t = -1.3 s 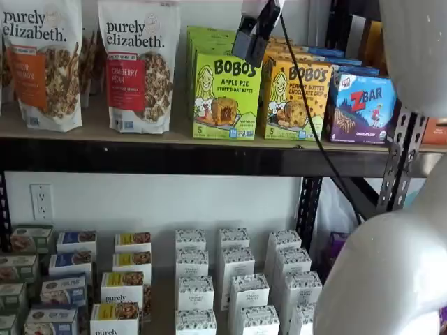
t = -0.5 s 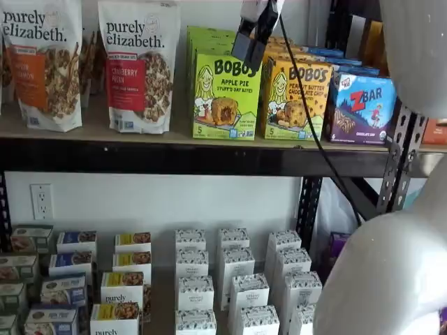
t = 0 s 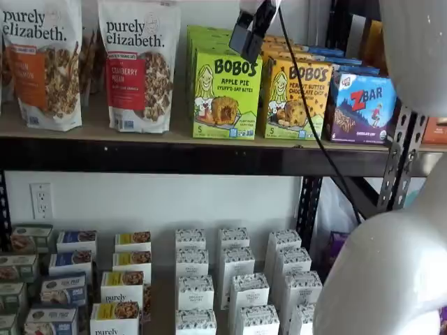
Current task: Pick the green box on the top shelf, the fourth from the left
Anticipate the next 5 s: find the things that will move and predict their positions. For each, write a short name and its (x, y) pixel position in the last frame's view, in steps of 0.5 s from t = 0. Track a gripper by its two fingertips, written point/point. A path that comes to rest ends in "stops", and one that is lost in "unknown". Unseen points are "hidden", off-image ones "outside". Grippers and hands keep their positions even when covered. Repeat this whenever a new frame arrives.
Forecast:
black two-finger gripper: (248, 61)/(235, 50) (248, 60)/(235, 48) (247, 58)/(236, 45) (247, 57)/(236, 43) (247, 60)/(236, 46) (247, 64)/(236, 49) (247, 69)/(236, 52) (248, 75)/(238, 56) (247, 77)/(238, 58) (247, 79)/(238, 59) (246, 81)/(238, 61)

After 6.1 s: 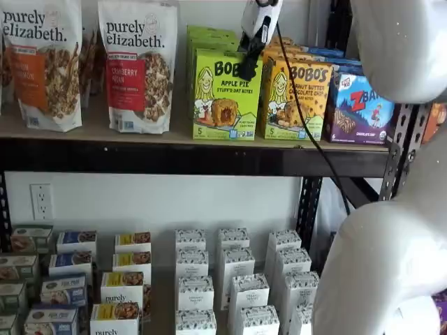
green Bobo's apple pie box: (226, 95) (226, 94) (227, 93) (227, 92) (227, 92) (231, 92) (235, 93) (242, 96) (249, 101) (257, 109) (264, 117)
black two-finger gripper: (244, 77)/(242, 68) (244, 77)/(242, 68) (245, 77)/(242, 68) (245, 76)/(243, 67) (247, 75)/(244, 66) (251, 74)/(248, 66) (255, 73)/(251, 65) (263, 77)/(259, 68) (271, 81)/(266, 73) (278, 89)/(274, 81) (286, 98)/(282, 89)

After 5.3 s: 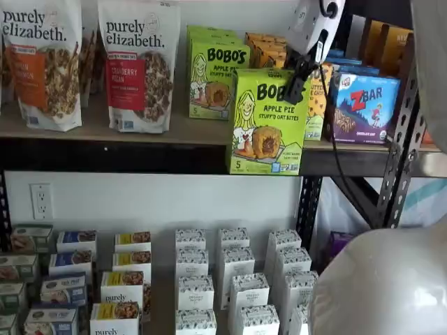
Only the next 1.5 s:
green Bobo's apple pie box: (269, 121) (271, 129) (274, 136) (275, 141)
black two-finger gripper: (291, 103)/(286, 94) (294, 110)/(289, 101) (297, 118)/(292, 109) (298, 123)/(293, 113)

